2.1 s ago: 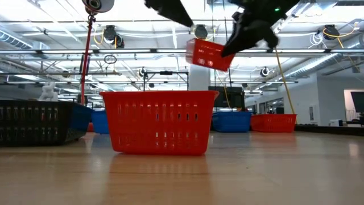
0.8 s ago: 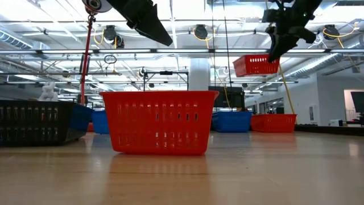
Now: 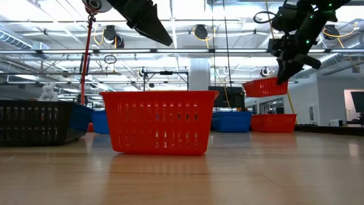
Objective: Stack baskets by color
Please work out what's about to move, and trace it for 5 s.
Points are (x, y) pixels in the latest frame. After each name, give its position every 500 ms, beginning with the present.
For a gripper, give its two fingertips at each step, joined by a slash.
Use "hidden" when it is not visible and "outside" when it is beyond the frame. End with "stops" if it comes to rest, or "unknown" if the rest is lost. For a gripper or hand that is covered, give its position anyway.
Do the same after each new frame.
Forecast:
red plastic basket: (266, 88) (268, 102) (271, 106) (273, 112) (273, 121) stops
robot's left gripper: (171, 44)/(172, 43) (171, 44)/(172, 43) (171, 41)/(171, 40) (171, 41)/(171, 41) (171, 42)/(171, 41) (168, 45)/(168, 44) (148, 55)/(148, 53) (109, 54)/(105, 49) (56, 68)/(46, 61) (37, 88)/(20, 81) (30, 111)/(8, 112)
robot's right gripper: (277, 83)/(277, 83) (280, 96)/(280, 96) (282, 100)/(282, 100) (282, 101)/(280, 99) (276, 94)/(273, 93) (255, 51)/(254, 51) (250, 32)/(247, 34) (253, 37)/(250, 39) (255, 41)/(251, 42) stops

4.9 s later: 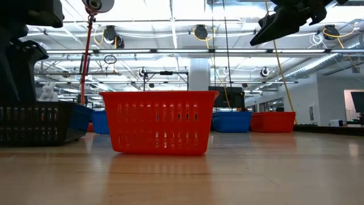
black plastic basket: (42, 123) (40, 119) (51, 57) (132, 33) (181, 41) hidden hidden hidden hidden hidden hidden
robot's left gripper: (33, 105)/(14, 104) (14, 120)/(8, 120) outside (121, 19)/(121, 19) (178, 38)/(178, 38) (188, 80)/(188, 81) (187, 97)/(187, 97) (189, 104)/(189, 104) (188, 98)/(190, 101) (189, 76)/(191, 77) (183, 103)/(183, 103)
robot's right gripper: (256, 42)/(252, 43) (256, 42)/(252, 43) (256, 42)/(252, 43) (258, 45)/(254, 46) (260, 47)/(256, 48) (262, 49)/(257, 49) (263, 50)/(258, 51) (263, 50)/(258, 51) (263, 50)/(258, 50) (256, 51)/(252, 51) (255, 50)/(250, 50)

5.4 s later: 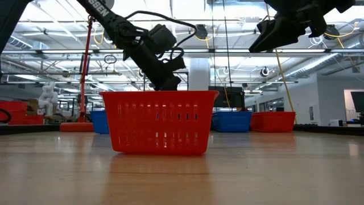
blue plastic basket: (121, 122) (121, 122) (121, 122) (121, 122) (121, 122) (123, 119) (140, 99) (145, 93) (148, 93) (166, 90) (198, 71)
robot's left gripper: (182, 104)/(182, 104) (162, 84)/(162, 84) (129, 93)/(132, 94) (136, 87)/(140, 87) (123, 105)/(120, 111) (121, 117)/(120, 117) (138, 94)/(137, 94) (138, 92)/(137, 92) (138, 91)/(137, 91) (147, 77)/(144, 83) (140, 59)/(140, 70)
robot's right gripper: (255, 50)/(250, 50) (255, 50)/(250, 50) (251, 44)/(247, 46) (249, 46)/(246, 48) (251, 51)/(248, 52) (236, 38)/(233, 40) (185, 53)/(183, 53) (168, 73)/(163, 69) (168, 86)/(165, 83) (171, 86)/(171, 85) (198, 63)/(197, 63)

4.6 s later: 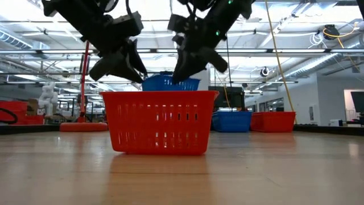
blue plastic basket: (171, 89) (205, 66) (220, 59) (225, 76) (230, 93) (232, 102) (232, 104) (232, 109) (232, 117) stops
robot's left gripper: (147, 73)/(143, 82) (137, 57)/(138, 66) (135, 53)/(136, 58) (136, 56)/(137, 59) (136, 56)/(137, 59) (136, 56)/(137, 59) (136, 56)/(137, 59) (137, 56)/(138, 60) (141, 54)/(141, 56) (146, 46)/(144, 44) (141, 63)/(132, 61)
robot's right gripper: (175, 84)/(175, 83) (203, 59)/(203, 59) (218, 52)/(218, 52) (226, 66)/(226, 66) (229, 89)/(229, 89) (231, 96)/(231, 95) (229, 100)/(229, 100) (230, 101)/(230, 100) (228, 93)/(228, 89) (229, 59)/(226, 59) (249, 56)/(241, 56)

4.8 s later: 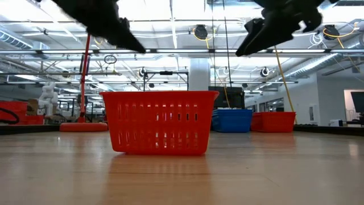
red plastic basket: (159, 122) (159, 122) (159, 122) (167, 120) (185, 116) (208, 74) (209, 74) (210, 74) (216, 72) (223, 71) (231, 69)
robot's left gripper: (146, 50)/(142, 47) (147, 61)/(132, 58) (163, 83)/(150, 73) (146, 108)/(137, 108) (164, 104)/(164, 104) (194, 58)/(194, 58) (196, 60)/(196, 60) (199, 57)/(199, 57) (203, 52)/(203, 53) (203, 44)/(204, 46) (170, 45)/(172, 47)
robot's right gripper: (243, 53)/(237, 54) (249, 56)/(241, 57) (250, 56)/(242, 57) (237, 41)/(232, 45) (229, 25)/(225, 30) (227, 26)/(225, 31) (229, 29)/(227, 33) (223, 62)/(220, 62) (222, 64)/(221, 64) (228, 73)/(228, 72) (248, 66)/(248, 66)

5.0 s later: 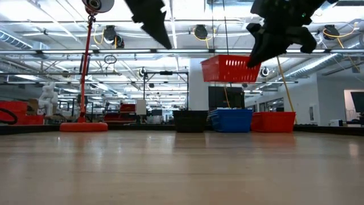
red plastic basket: (231, 69) (241, 68) (247, 75) (255, 82) (262, 89) (267, 97) (269, 105) (274, 113) (274, 116) (274, 118) (274, 119)
robot's left gripper: (170, 45)/(172, 47) (158, 56)/(160, 59) (163, 56)/(165, 58) (177, 62)/(177, 63) (176, 64)/(176, 65) (177, 63)/(176, 65) (177, 62)/(177, 64) (177, 62)/(177, 63) (179, 59)/(179, 60) (174, 36)/(174, 34) (169, 35)/(169, 35)
robot's right gripper: (248, 66)/(248, 66) (254, 65)/(254, 65) (259, 71)/(259, 71) (266, 75)/(266, 75) (275, 86)/(275, 85) (280, 93)/(280, 92) (282, 99)/(281, 98) (284, 102)/(281, 99) (275, 82)/(273, 80) (262, 44)/(261, 44) (263, 36)/(263, 36)

